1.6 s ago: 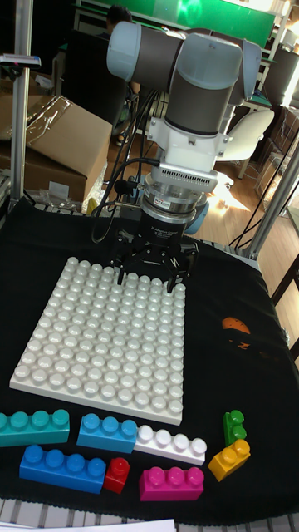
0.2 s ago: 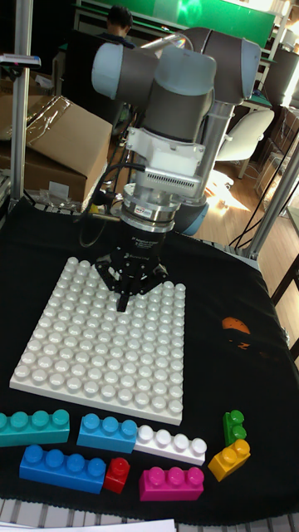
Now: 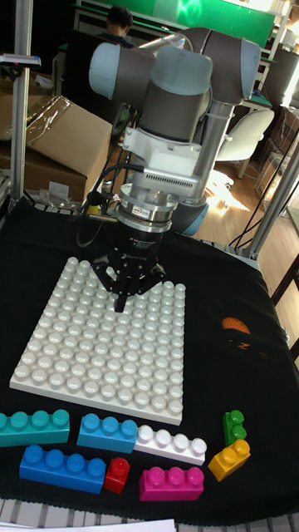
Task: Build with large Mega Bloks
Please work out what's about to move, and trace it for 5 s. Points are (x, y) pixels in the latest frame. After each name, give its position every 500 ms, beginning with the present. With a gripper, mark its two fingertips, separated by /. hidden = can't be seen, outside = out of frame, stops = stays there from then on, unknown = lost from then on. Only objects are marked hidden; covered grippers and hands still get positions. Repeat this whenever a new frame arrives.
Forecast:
black two-finger gripper: (117, 311)/(121, 312) (110, 313)/(115, 314) (103, 315)/(110, 316) (82, 323)/(99, 323) (41, 340)/(76, 335) (16, 349)/(50, 339) (3, 353)/(29, 336) (0, 358)/(27, 342) (0, 369)/(12, 349) outside outside

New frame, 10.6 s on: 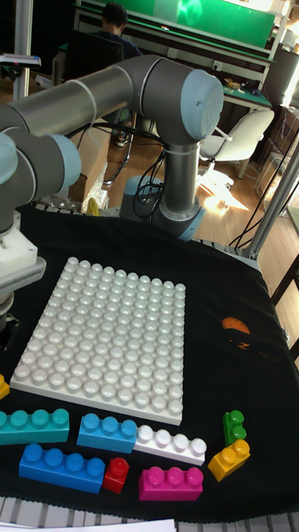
yellow four-stud block: (1, 383) (4, 366) (13, 362) (22, 358) (27, 355) (28, 352) (27, 350) (26, 348) (26, 348) (28, 351) (28, 353)
black two-finger gripper: (0, 377)/(0, 368) (1, 368)/(11, 362) (9, 364)/(23, 362) (16, 361)/(35, 362) (20, 357)/(41, 360) (20, 355)/(41, 357) (19, 352)/(40, 355) (18, 350)/(39, 354) (19, 349)/(38, 354) (20, 352)/(40, 356) (20, 355)/(40, 359)

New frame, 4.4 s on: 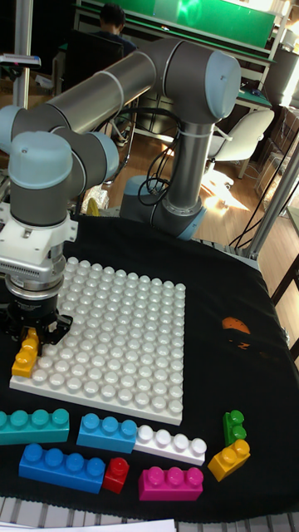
yellow four-stud block: (28, 350) (28, 353) (28, 355) (28, 355) (30, 356) (31, 357) stops
black two-finger gripper: (20, 352)/(40, 356) (20, 354)/(40, 358) (21, 356)/(40, 360) (20, 357)/(41, 361) (17, 358)/(42, 363) (15, 358)/(45, 361) (15, 356)/(46, 358) (21, 349)/(42, 350) (28, 341)/(36, 342) (30, 339)/(34, 340) (30, 346)/(34, 346)

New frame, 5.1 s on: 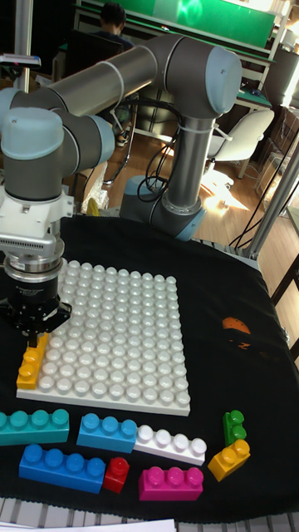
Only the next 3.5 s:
black two-finger gripper: (31, 347)/(35, 347) (32, 347)/(37, 348) (34, 347)/(38, 348) (29, 345)/(37, 346) (22, 342)/(36, 343) (34, 332)/(41, 333) (45, 331)/(52, 331) (50, 331)/(57, 331)

